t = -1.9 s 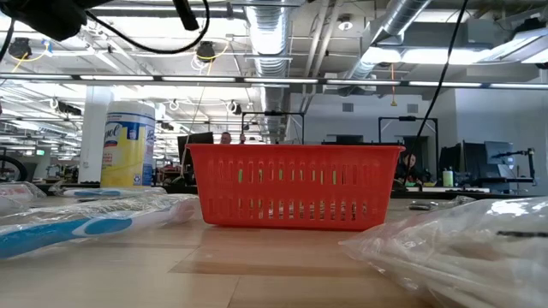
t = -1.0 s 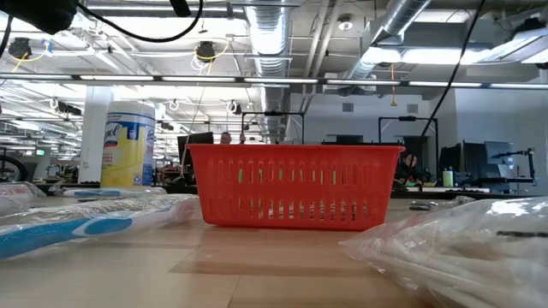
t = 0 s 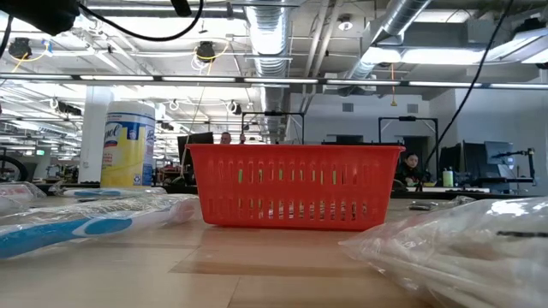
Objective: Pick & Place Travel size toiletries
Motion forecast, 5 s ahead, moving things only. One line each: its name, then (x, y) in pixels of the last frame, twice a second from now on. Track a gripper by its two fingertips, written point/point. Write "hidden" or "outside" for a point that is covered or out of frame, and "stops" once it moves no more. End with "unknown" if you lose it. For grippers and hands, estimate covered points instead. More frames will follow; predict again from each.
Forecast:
robot's left gripper: outside outside outside outside outside outside outside outside outside (252, 3)/(252, 1) (247, 23)/(247, 21)

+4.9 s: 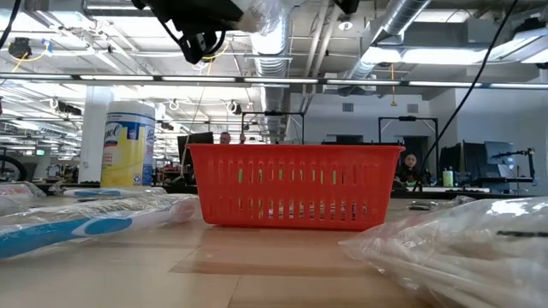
bag of cotton balls: (265, 8) (268, 6) (270, 6) (274, 9) (279, 11) (283, 14) (290, 62) (297, 110) (303, 149) hidden hidden
robot's left gripper: (244, 24)/(244, 21) (249, 22)/(249, 20) (251, 21)/(251, 19) (252, 23)/(251, 20) (255, 37)/(255, 22) (251, 36)/(252, 14) stops
robot's right gripper: outside outside/(288, 6) outside outside outside outside (307, 46)/(307, 46) (296, 108)/(296, 108) (300, 124)/(300, 124) (299, 151)/(299, 151) (306, 160)/(306, 160)

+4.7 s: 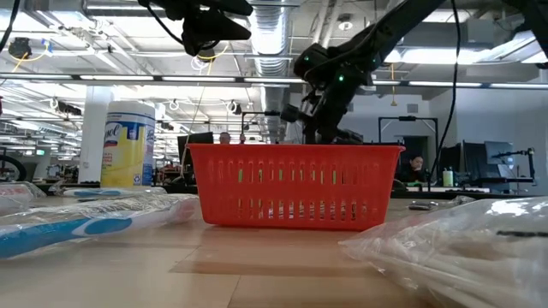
robot's right gripper: (301, 158)/(301, 158) (309, 163)/(309, 163) (304, 163)/(306, 164) (302, 163)/(307, 165) (302, 145)/(311, 149) (312, 92)/(321, 98) (331, 50)/(338, 58) (354, 59)/(358, 66) (379, 44)/(380, 50) (412, 70)/(412, 73) (437, 115)/(441, 114)

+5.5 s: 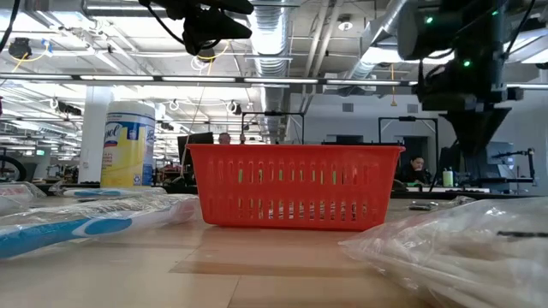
robot's right gripper: (465, 158)/(473, 155) (388, 155)/(391, 153) (364, 158)/(359, 153) (353, 188)/(349, 184) (350, 189)/(350, 189) (352, 190)/(352, 190) (355, 194)/(355, 194) (381, 202)/(381, 202) (411, 185)/(411, 185) (390, 169)/(388, 169) (408, 201)/(400, 201)

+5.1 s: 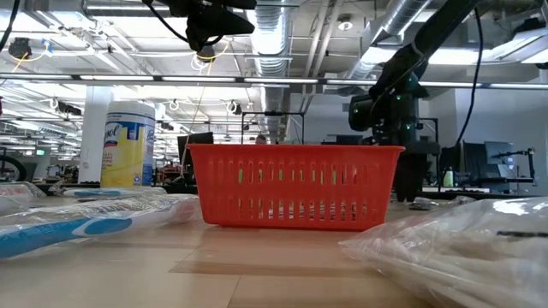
small clear toiletry packet: (410, 202) (409, 201) (409, 201) (409, 201) (409, 201) (410, 201) (412, 202) (412, 201) (413, 199) (403, 183) (390, 169)
robot's right gripper: (408, 201)/(399, 201) (408, 191)/(399, 192) (395, 187)/(390, 186) (394, 187)/(389, 187) (389, 186)/(384, 187) (398, 196)/(392, 195) (402, 202)/(395, 201) (400, 202)/(398, 201) (406, 201)/(404, 201) (396, 188)/(394, 188) (372, 156)/(370, 156)

